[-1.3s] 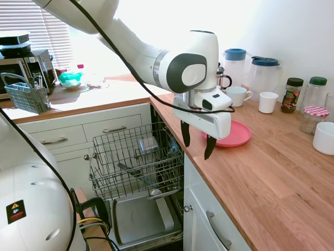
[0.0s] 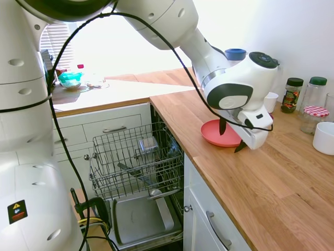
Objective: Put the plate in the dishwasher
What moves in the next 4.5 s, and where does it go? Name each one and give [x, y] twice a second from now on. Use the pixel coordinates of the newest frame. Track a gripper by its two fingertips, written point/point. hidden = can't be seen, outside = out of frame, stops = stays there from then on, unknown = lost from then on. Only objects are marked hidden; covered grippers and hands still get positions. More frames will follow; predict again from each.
pink plate: [226, 133] [225, 133] [223, 132] [220, 130] [195, 103] [152, 95] [127, 114] [120, 132] [119, 143] [118, 150]
robot gripper: [221, 135]/[235, 153] [224, 137]/[234, 150] [228, 139]/[233, 148] [231, 138]/[232, 142] [209, 101]/[211, 103] [164, 84]/[166, 84] [132, 99]/[134, 98] [119, 116]/[122, 115] [115, 127]/[118, 126] [112, 135]/[115, 133]

